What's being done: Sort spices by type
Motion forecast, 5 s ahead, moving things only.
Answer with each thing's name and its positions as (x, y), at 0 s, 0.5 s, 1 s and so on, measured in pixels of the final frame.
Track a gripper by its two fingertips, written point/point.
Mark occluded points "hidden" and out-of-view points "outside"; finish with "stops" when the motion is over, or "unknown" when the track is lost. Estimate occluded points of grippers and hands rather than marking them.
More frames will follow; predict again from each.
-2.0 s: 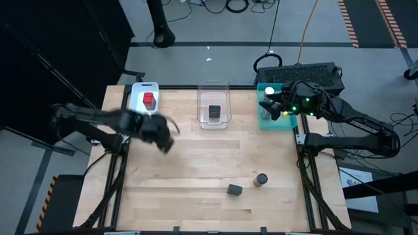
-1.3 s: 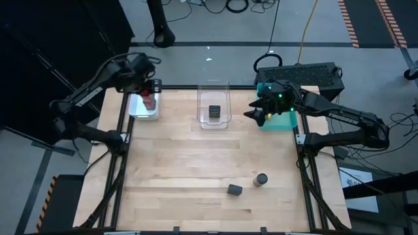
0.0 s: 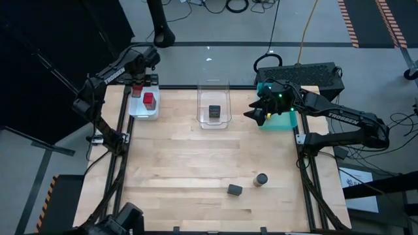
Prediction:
red-lidded spice tin: (137, 90) (142, 95) (143, 97) (144, 99) (145, 100) (145, 100) (146, 99) (146, 99) hidden (146, 98) (146, 98)
robot's left gripper: (133, 87)/(142, 87) (138, 91)/(147, 91) (140, 93)/(149, 93) (142, 97)/(150, 97) (141, 96)/(151, 96) (141, 96)/(151, 96) (139, 96)/(151, 97) (144, 92)/(157, 94) (173, 101)/(184, 104) (178, 112)/(188, 117) (180, 120)/(189, 128)
robot's right gripper: (243, 113)/(248, 106) (244, 112)/(249, 105) (244, 112)/(249, 105) (244, 112)/(249, 105) (244, 112)/(249, 105) (244, 112)/(249, 105) (244, 112)/(249, 105) (244, 113)/(249, 106) (242, 127)/(245, 121) (247, 139)/(249, 132) (269, 179)/(277, 174)

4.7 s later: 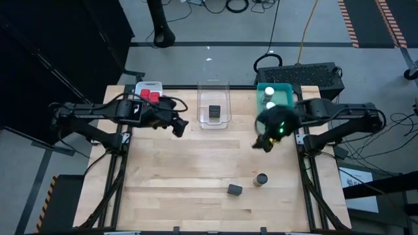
black-capped round spice bottle: (260, 180) hidden hidden (260, 180) (259, 179) (252, 160) (241, 128) (231, 102) (225, 100) (220, 96) (219, 98)
robot's left gripper: (179, 115)/(188, 122) (180, 120)/(188, 129) (181, 119)/(188, 128) (180, 117)/(188, 127) (180, 116)/(188, 125) (190, 119)/(195, 131) (202, 108)/(208, 121) (214, 100)/(220, 111) (213, 94)/(220, 104) (212, 89)/(217, 100) (215, 96)/(218, 107)
robot's right gripper: (252, 148)/(257, 143) (268, 184)/(277, 180) (259, 181)/(271, 176) (256, 180)/(268, 177) (257, 181)/(264, 179) (246, 160)/(253, 158) (234, 118)/(239, 115) (232, 104)/(236, 101) (226, 98)/(230, 95) (223, 97)/(226, 93) (222, 98)/(225, 95)

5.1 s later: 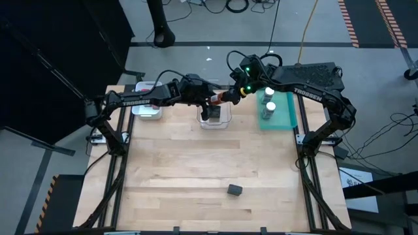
black-capped round spice bottle: (220, 98) (220, 97) (226, 90) (228, 84) (227, 79) (227, 79) (229, 80) (235, 85) (239, 89) (235, 90) (226, 92)
robot's left gripper: (217, 96)/(220, 108) (217, 98)/(219, 105) (226, 93)/(228, 99) (231, 87)/(231, 93) (231, 82)/(232, 88) (231, 81)/(232, 87) (231, 79)/(233, 87) (227, 88)/(229, 97) (219, 76)/(223, 87) (222, 79)/(227, 92) (225, 83)/(230, 96)
robot's right gripper: (221, 98)/(224, 95) (220, 100)/(224, 95) (237, 83)/(241, 76) (247, 88)/(248, 78) (233, 86)/(233, 76) (225, 84)/(225, 74) (225, 81)/(225, 75) (229, 80)/(229, 74) (236, 93)/(237, 86) (233, 94)/(234, 86) (225, 96)/(227, 88)

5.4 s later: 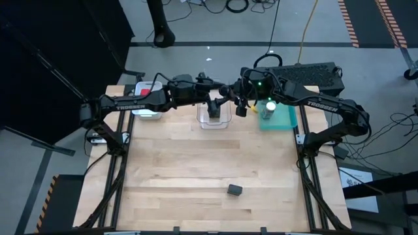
black-capped round spice bottle: (224, 93) (224, 93) (223, 91) (221, 90) (214, 89) (206, 87) (210, 93) (212, 96) (214, 98) stops
robot's left gripper: (225, 86)/(230, 98) (226, 85)/(231, 97) (226, 85)/(230, 94) (225, 82)/(229, 91) (217, 75)/(223, 82) (207, 82)/(213, 86) (209, 91)/(215, 94) (210, 94)/(216, 98) (211, 92)/(217, 96) (212, 94)/(219, 99) (211, 94)/(219, 100)
robot's right gripper: (225, 95)/(226, 88) (225, 95)/(226, 88) (225, 95)/(226, 88) (224, 95)/(226, 85) (230, 87)/(235, 77) (235, 86)/(241, 77) (235, 86)/(241, 77) (236, 87)/(242, 78) stops

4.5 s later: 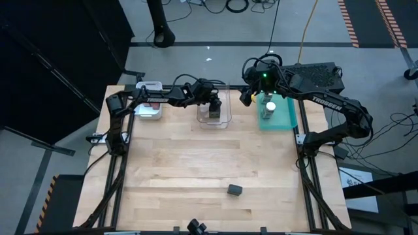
robot's left gripper: (212, 94)/(219, 99) (211, 94)/(219, 100) (211, 95)/(219, 101) (211, 90)/(218, 97) (209, 87)/(217, 94) (217, 112)/(223, 121) (215, 159)/(213, 173) (229, 177)/(226, 192) (231, 182)/(229, 195) stops
robot's right gripper: (236, 87)/(242, 78) (237, 89)/(242, 80) (237, 90)/(243, 82) (237, 91)/(243, 82) (237, 96)/(241, 87) (233, 120)/(234, 111) (256, 168)/(259, 161) (270, 188)/(274, 181) (271, 187)/(275, 180) (269, 185)/(273, 178) (269, 183)/(273, 176)

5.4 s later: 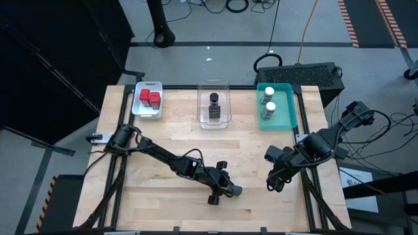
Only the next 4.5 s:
black-lidded spice tin: (234, 190) (234, 176) (223, 131) (212, 104) (206, 98) (203, 89) (204, 84) (208, 87) (210, 92) (209, 94)
robot's left gripper: (234, 186)/(232, 193) (234, 176)/(232, 182) (223, 127)/(225, 135) (206, 89)/(210, 93) (197, 82)/(202, 84) (200, 86)/(205, 89) (203, 81)/(205, 85) (209, 83)/(210, 88) (210, 88)/(210, 93) (209, 91)/(209, 96)
robot's right gripper: (267, 181)/(272, 174) (263, 171)/(267, 164) (256, 156)/(261, 149) (248, 128)/(252, 121) (244, 102)/(247, 95) (242, 96)/(246, 90) (243, 98)/(248, 92) (243, 98)/(248, 92) stops

